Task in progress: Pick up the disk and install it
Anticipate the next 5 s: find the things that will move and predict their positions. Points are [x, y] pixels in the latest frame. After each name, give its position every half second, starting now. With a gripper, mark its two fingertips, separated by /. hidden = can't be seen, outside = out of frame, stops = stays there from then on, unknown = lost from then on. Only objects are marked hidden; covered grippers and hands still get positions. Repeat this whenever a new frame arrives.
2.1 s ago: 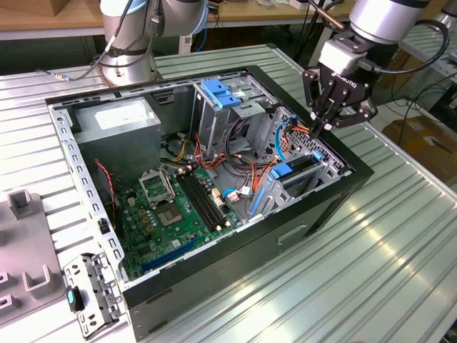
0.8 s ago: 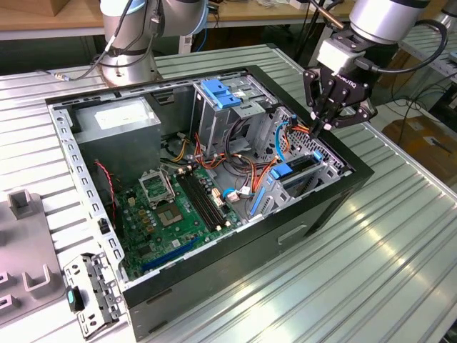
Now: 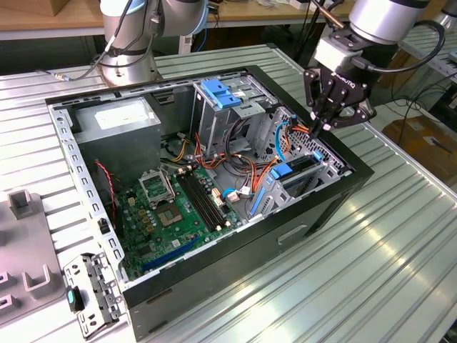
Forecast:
multicoloured SATA power cable: [296, 133] [295, 134] [294, 134] [293, 135] [292, 136] [292, 139] stops
gripper: [315, 131]/[318, 134] [313, 133]/[315, 135] [309, 135]/[312, 137] [307, 136]/[310, 139] [307, 138]/[310, 141] [308, 143]/[310, 145] [307, 144]/[310, 146] stops

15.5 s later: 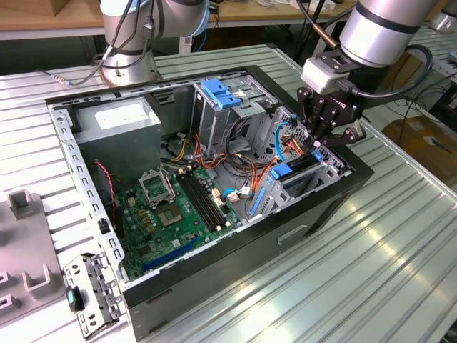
gripper: [309, 149]/[309, 149] [307, 149]/[307, 150] [305, 150]/[305, 151] [306, 148]/[307, 148] [313, 136]/[313, 136] [321, 122]/[321, 122] [317, 117]/[318, 117] [312, 112]/[312, 112] [307, 108]/[307, 109] [302, 106]/[302, 106] [298, 107]/[298, 107]

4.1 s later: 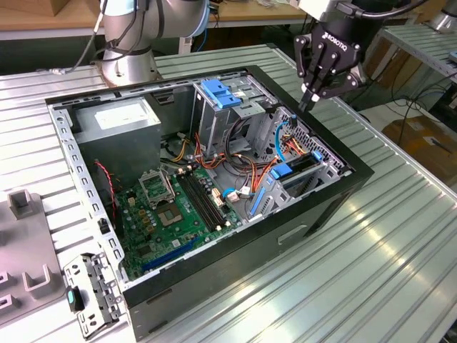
gripper: [306, 108]/[306, 108] [301, 106]/[301, 106] [297, 108]/[297, 108] [294, 108]/[294, 108] [296, 110]/[296, 111] [291, 111]/[292, 112] [289, 112]/[294, 117] [290, 116]/[296, 120] [291, 121]/[297, 125] [292, 125]/[298, 129] [295, 129]/[297, 131]

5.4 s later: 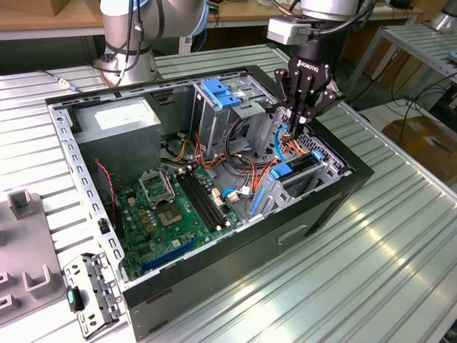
gripper: [295, 131]/[297, 132] [295, 131]/[297, 133] [293, 130]/[298, 133] [295, 132]/[297, 133] [294, 134]/[297, 136] [292, 136]/[295, 138] [286, 140]/[289, 142] [284, 141]/[287, 143] [284, 141]/[287, 143] [284, 141]/[287, 143] [289, 147]/[292, 149]

